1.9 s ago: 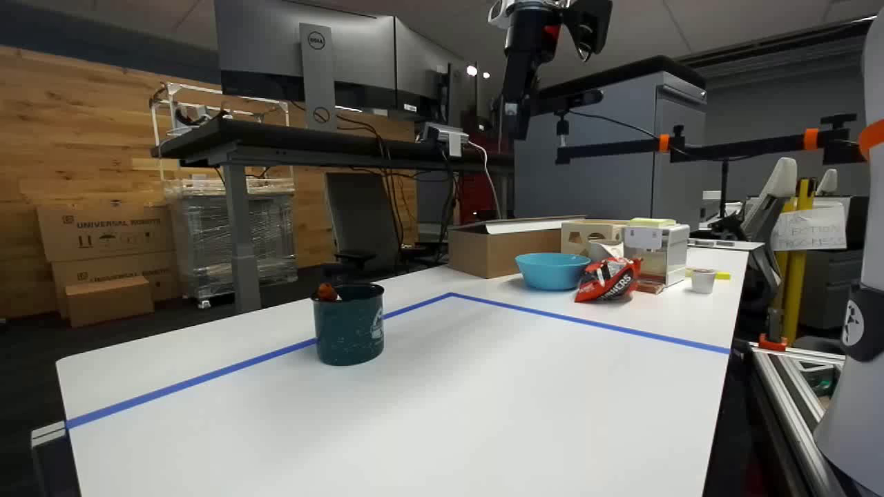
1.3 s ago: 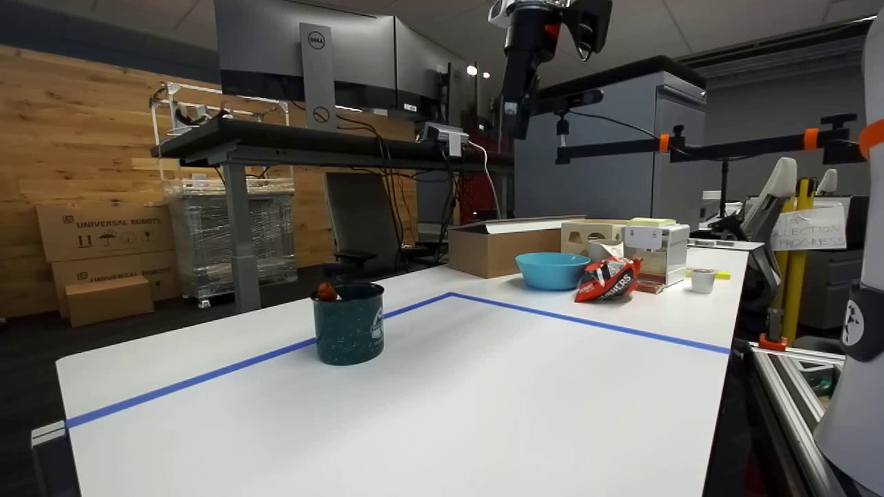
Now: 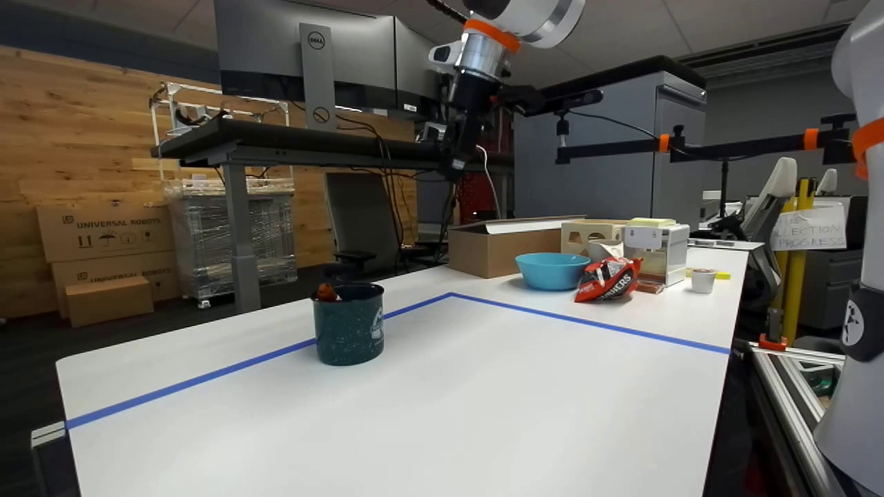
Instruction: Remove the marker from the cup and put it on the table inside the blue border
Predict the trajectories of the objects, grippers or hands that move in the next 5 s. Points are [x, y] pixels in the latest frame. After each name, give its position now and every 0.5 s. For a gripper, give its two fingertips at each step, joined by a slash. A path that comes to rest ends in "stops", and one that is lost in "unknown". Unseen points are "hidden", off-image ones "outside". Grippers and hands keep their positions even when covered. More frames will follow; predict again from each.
gripper: [442, 175]/[451, 183] [421, 175]/[433, 183] [395, 178]/[408, 187] [375, 190]/[389, 202] [353, 206]/[373, 219] [343, 225]/[365, 237] [338, 240]/[362, 252] [332, 252]/[352, 262] [324, 275]/[337, 281] [334, 286]/[349, 292] [341, 289]/[355, 295]

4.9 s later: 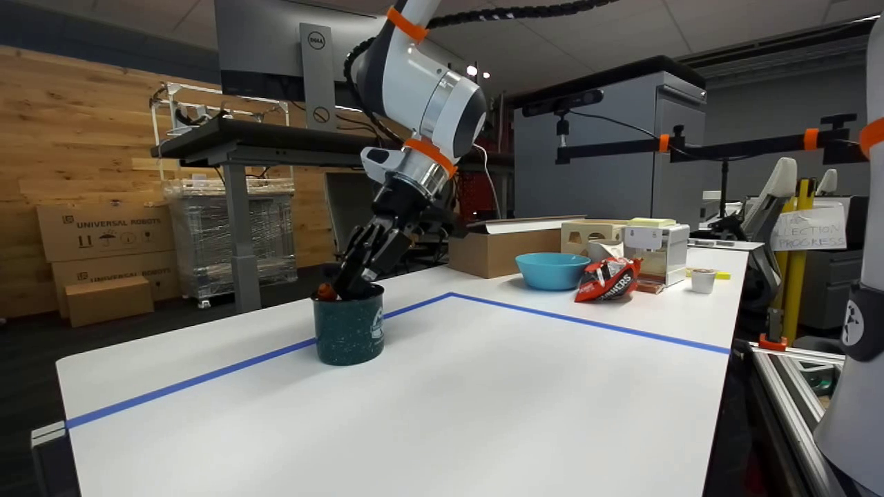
white marker with orange cap: [345, 318] [345, 318] [345, 318] [345, 318] [345, 318] [345, 318] [343, 299] [317, 267] [282, 233] [270, 251] [289, 286]
gripper: [341, 289]/[356, 295] [339, 289]/[354, 295] [339, 294]/[356, 301] [338, 296]/[357, 304] [336, 299]/[354, 306] [335, 305]/[345, 308] [331, 293]/[339, 296] [314, 236]/[322, 240] [271, 212]/[281, 217] [258, 244]/[271, 248] [281, 288]/[296, 291]

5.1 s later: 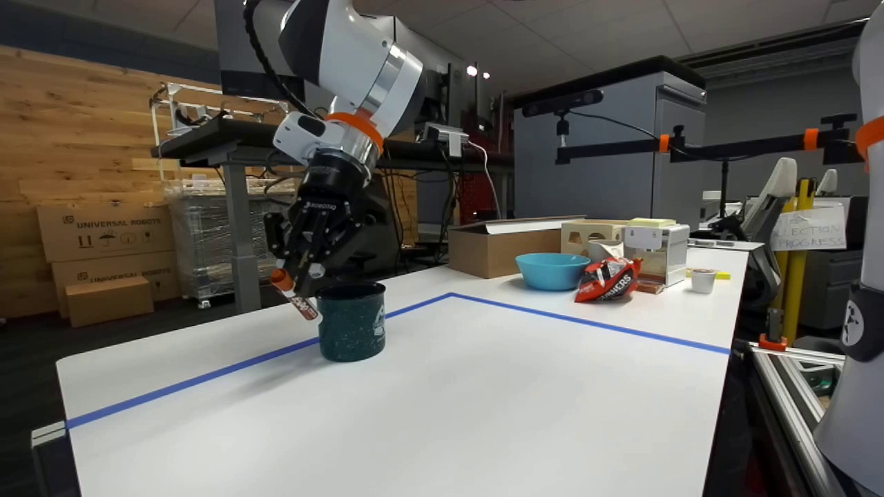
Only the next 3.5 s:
white marker with orange cap: [294, 294] [303, 309] [312, 324] [312, 345] [311, 366] [309, 388] [339, 384] [371, 379]
gripper: [287, 294]/[302, 296] [303, 308]/[319, 308] [308, 322]/[324, 321] [304, 338]/[321, 336] [306, 353]/[329, 350] [284, 348]/[341, 341] [259, 304]/[335, 299] [259, 243]/[327, 241]

